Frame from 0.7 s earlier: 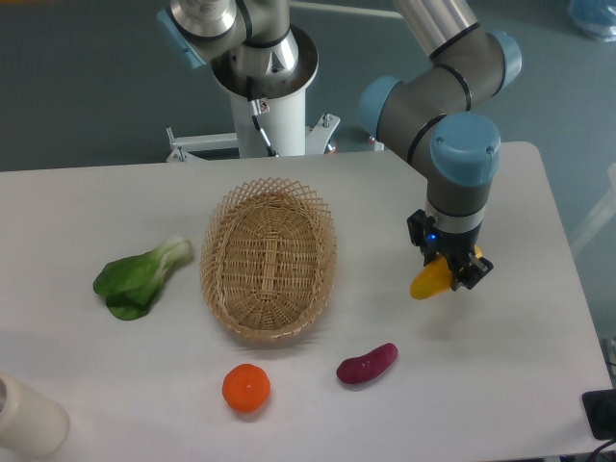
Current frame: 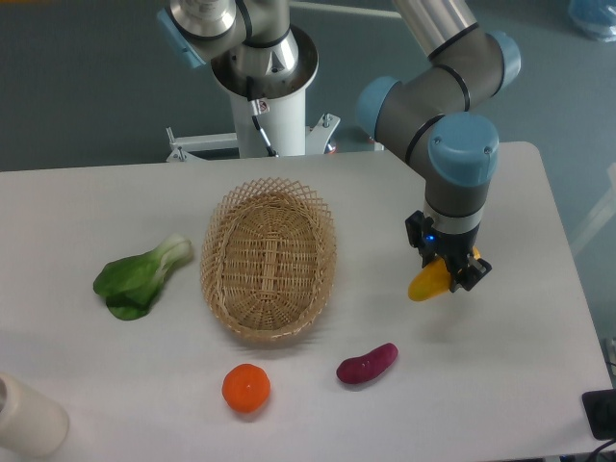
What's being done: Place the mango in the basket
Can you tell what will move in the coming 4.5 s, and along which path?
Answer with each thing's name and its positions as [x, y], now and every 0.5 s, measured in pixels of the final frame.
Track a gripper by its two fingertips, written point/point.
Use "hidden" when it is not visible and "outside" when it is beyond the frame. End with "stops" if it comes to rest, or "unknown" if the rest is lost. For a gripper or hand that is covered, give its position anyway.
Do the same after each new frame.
yellow mango: [444, 275] [411, 286] [365, 280] [317, 270] [278, 264] [273, 267] [268, 271] stops
gripper: [455, 287]/[430, 267] [428, 293]/[403, 273] [380, 302]/[355, 282] [319, 277]/[299, 256] [275, 279]/[260, 255] [282, 282]/[260, 250] [289, 291]/[259, 255] [348, 300]/[309, 267] [415, 289]/[374, 256] [454, 278]/[415, 243]

